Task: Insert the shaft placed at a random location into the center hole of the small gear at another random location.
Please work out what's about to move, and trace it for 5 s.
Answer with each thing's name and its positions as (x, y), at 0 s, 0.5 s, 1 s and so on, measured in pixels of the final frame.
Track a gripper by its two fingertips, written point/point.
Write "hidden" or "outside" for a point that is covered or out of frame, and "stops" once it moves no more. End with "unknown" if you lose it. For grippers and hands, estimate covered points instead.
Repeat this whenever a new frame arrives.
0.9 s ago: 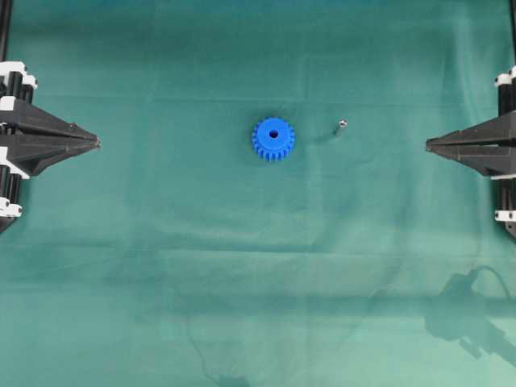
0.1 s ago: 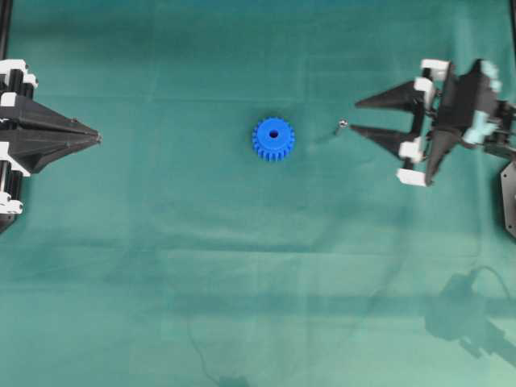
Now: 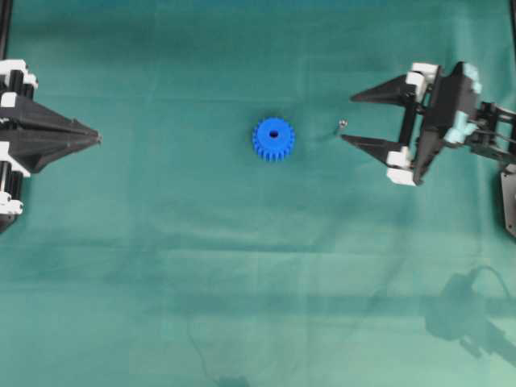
small metal shaft: (340, 127) (340, 127) (340, 127) (341, 119) (321, 121) (278, 120) (275, 125) (274, 129) (273, 133) stops
robot's left gripper: (66, 138)/(65, 144) (69, 141)/(68, 146) (71, 142)/(70, 147) (71, 142)/(70, 148) (71, 142)/(71, 148) (71, 142)/(71, 148) (73, 143)/(72, 148) stops
robot's right gripper: (332, 137)/(345, 90) (321, 136)/(336, 99) (324, 129)/(329, 116) (327, 118)/(331, 105) (305, 121)/(309, 108) (260, 120)/(264, 106) (255, 128)/(259, 114) (255, 130)/(259, 117) (255, 134)/(259, 121) (255, 134)/(259, 122) (249, 151)/(263, 108)

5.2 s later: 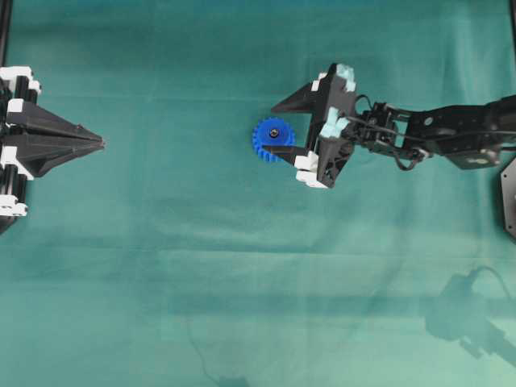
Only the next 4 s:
robot's right gripper: (249, 146)/(263, 101) (260, 132)/(274, 82) (317, 146)/(328, 96) (352, 152)/(362, 101) stops

